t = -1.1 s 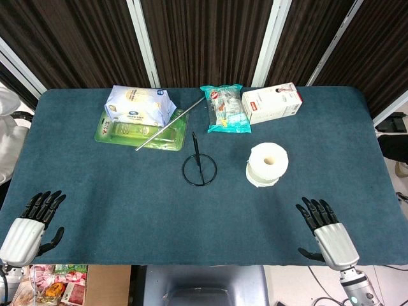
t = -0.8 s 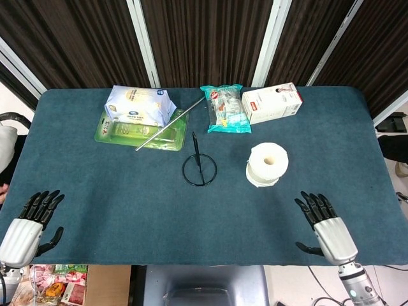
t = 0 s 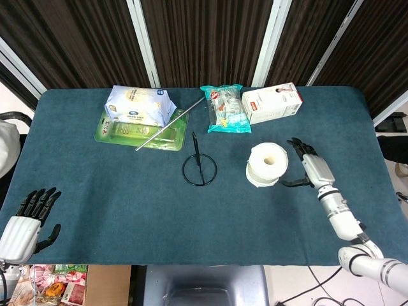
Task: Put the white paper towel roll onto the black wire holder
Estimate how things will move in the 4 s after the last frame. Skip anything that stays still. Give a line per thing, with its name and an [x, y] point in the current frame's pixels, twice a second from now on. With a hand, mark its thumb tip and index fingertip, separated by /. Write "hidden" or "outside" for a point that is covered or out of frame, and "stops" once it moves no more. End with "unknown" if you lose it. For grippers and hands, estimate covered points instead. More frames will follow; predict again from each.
white paper towel roll: [267, 164] [267, 164] [266, 166] [260, 141] [229, 124] [202, 125] [198, 132] [199, 135] [197, 163]
right robot hand: [281, 182]/[288, 141] [270, 182]/[275, 144] [264, 177]/[270, 146] [261, 160]/[272, 116] [228, 147]/[241, 97] [199, 147]/[210, 98] [194, 151]/[204, 106] [197, 154]/[205, 106] [223, 171]/[228, 119]

